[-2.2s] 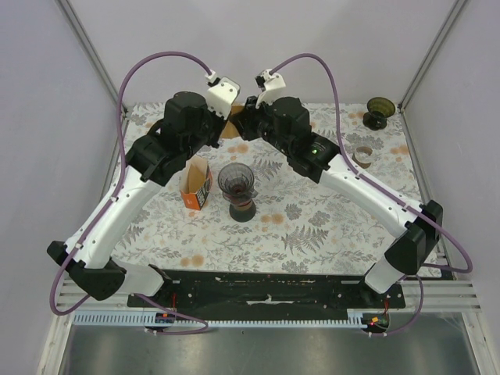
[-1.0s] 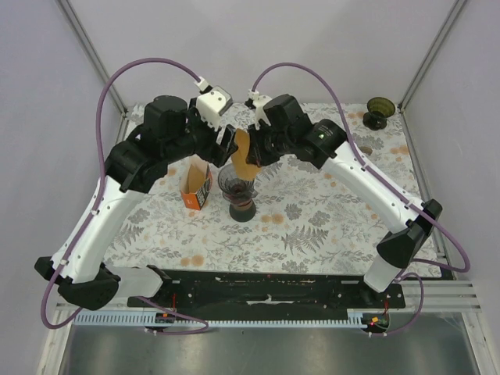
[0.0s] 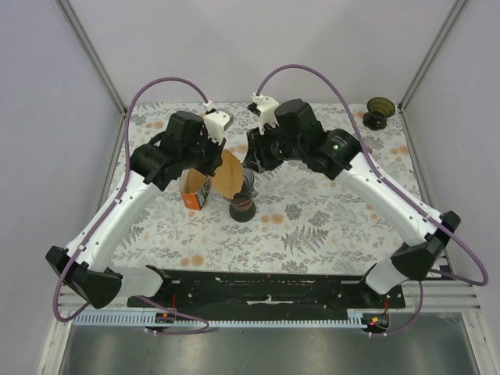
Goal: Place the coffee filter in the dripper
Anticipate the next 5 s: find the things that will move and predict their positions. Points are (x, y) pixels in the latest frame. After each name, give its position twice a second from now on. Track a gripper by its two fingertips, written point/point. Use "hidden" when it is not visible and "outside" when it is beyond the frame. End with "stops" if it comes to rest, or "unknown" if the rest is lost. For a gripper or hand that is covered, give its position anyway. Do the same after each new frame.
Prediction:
robot's left gripper: (222, 162)/(222, 162) (223, 165)/(223, 165) (224, 170)/(224, 170) (219, 172)/(219, 172) (204, 168)/(222, 172) (195, 170)/(218, 171) (196, 160)/(217, 160) (208, 180)/(221, 178) (214, 178)/(218, 178) stops
robot's right gripper: (243, 164)/(250, 160) (230, 173)/(230, 173) (244, 175)/(244, 175) (234, 175)/(234, 175) (232, 174)/(232, 174) (227, 172)/(227, 172) (236, 184)/(236, 184) (234, 185)/(234, 185) (231, 184)/(231, 184) (223, 178)/(228, 172) (235, 207)/(232, 181)

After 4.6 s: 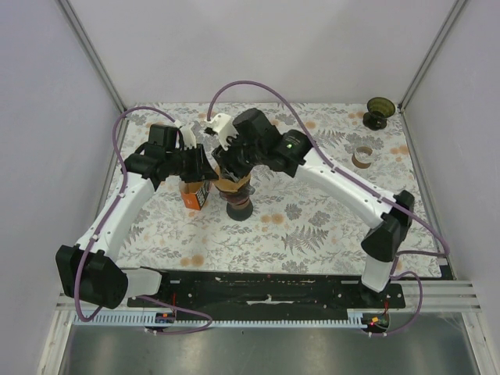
robot's left gripper: (214, 178)/(218, 177) (214, 178)/(217, 177) (215, 176)/(218, 175) (215, 176)/(218, 176) (216, 176)/(219, 175) (216, 176)/(218, 175) (216, 176)/(218, 175) (216, 176)/(219, 175) (205, 174)/(216, 172) (201, 166)/(211, 164) (206, 168)/(214, 167)
robot's right gripper: (221, 176)/(228, 166) (235, 208)/(231, 183) (234, 193)/(234, 193) (235, 198)/(233, 187) (233, 194)/(233, 193) (233, 206)/(228, 184) (224, 169)/(226, 160) (233, 181)/(233, 181) (234, 185)/(234, 185) (234, 189)/(234, 189) (235, 191)/(235, 191)

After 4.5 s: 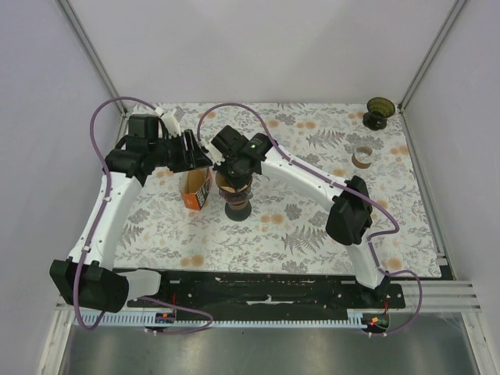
brown paper coffee filter: (234, 180) (233, 179) (233, 179) (233, 178) (233, 174) (237, 164) (241, 153) (245, 143) (249, 133) (253, 122) (253, 121)
clear dripper on dark carafe: (236, 192) (236, 192) (236, 192) (236, 192) (237, 191) (240, 181) (244, 171) (247, 161) (250, 152) (254, 142) (254, 141)
robot's left gripper: (201, 165)/(211, 163) (207, 171)/(215, 169) (211, 177)/(218, 176) (209, 172)/(218, 171) (200, 157)/(214, 155) (190, 154)/(205, 152) (190, 150)/(205, 148) (190, 147)/(205, 145) (190, 144)/(206, 143) (176, 139)/(197, 138) (170, 140)/(192, 138)
robot's right gripper: (234, 189)/(234, 189) (235, 191)/(235, 191) (229, 183)/(233, 178) (231, 179)/(238, 167) (237, 244)/(234, 231) (240, 236)/(232, 227) (244, 215)/(235, 207) (246, 178)/(239, 169) (231, 194)/(222, 184) (236, 175)/(244, 140) (370, 92)/(397, 94)

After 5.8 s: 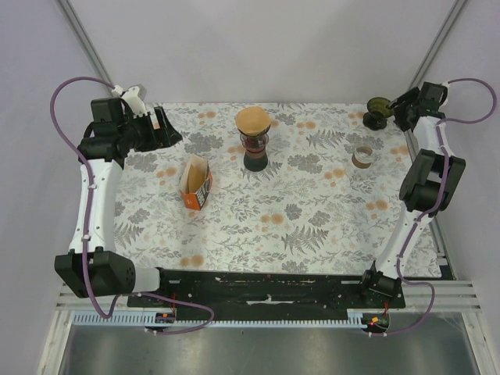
small glass cup with brown band: (362, 157) (354, 165) (332, 181) (294, 209) stops
dark green dripper: (379, 112) (379, 112) (379, 112) (379, 112) (379, 112) (379, 113) (380, 116) (376, 115) (336, 146) (300, 184) (297, 197)
robot's left gripper: (160, 141)/(180, 137) (163, 141)/(182, 137) (164, 140)/(183, 137) (165, 140)/(184, 137) (165, 140)/(184, 137) (158, 139)/(178, 135) (154, 137)/(173, 132) (151, 136)/(172, 132) (152, 138)/(173, 136) stops
robot's right gripper: (387, 107)/(396, 121) (363, 146)/(374, 159) (325, 163)/(335, 173) (288, 160)/(300, 166) (374, 110)/(384, 123) (382, 108)/(389, 122) (385, 123)/(386, 125) (381, 125)/(381, 125) (327, 126)/(327, 126) (303, 183)/(303, 183) (297, 194)/(298, 193)

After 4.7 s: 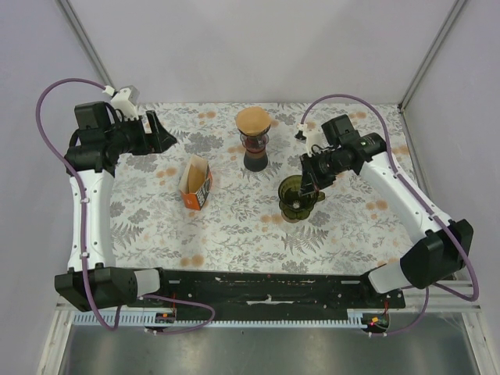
orange filter box: (196, 184) (196, 184) (196, 184) (196, 184) (196, 184) (195, 185) (193, 187) (197, 192) stops
robot's left gripper: (154, 141)/(175, 139) (154, 141)/(174, 140) (154, 142)/(175, 140) (160, 147)/(179, 150) (193, 172)/(199, 176) (187, 175)/(195, 180) (187, 177)/(199, 185) (196, 184)/(203, 189) (203, 184)/(203, 184) (188, 170)/(196, 174) (190, 175)/(202, 180)
robot's right gripper: (300, 193)/(301, 193) (295, 194)/(296, 194) (291, 194)/(296, 191) (291, 183)/(301, 177) (300, 169)/(312, 162) (301, 173)/(313, 165) stops

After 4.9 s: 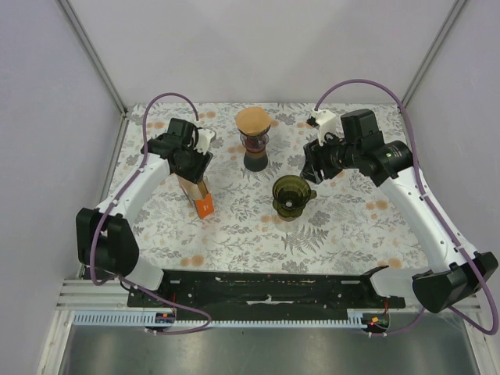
brown paper coffee filter: (196, 186) (195, 184) (198, 183) (199, 182) (199, 181) (195, 170) (198, 166) (208, 181) (222, 184) (240, 181) (238, 181)
robot's left gripper: (189, 174)/(201, 180) (186, 170)/(199, 174) (190, 173)/(201, 176) (195, 177)/(203, 179) (197, 175)/(197, 175) (192, 156)/(192, 156) (202, 139)/(202, 139) (212, 161)/(212, 161) (206, 149)/(216, 169) (209, 178)/(212, 188) (214, 189)/(215, 192)
robot's right gripper: (301, 175)/(313, 167) (302, 175)/(314, 166) (302, 175)/(313, 166) (301, 175)/(313, 166) (301, 175)/(312, 167) (298, 176)/(309, 167) (250, 172)/(257, 150) (214, 180)/(216, 160) (214, 183)/(214, 183) (240, 178)/(240, 178) (236, 180)/(236, 180)

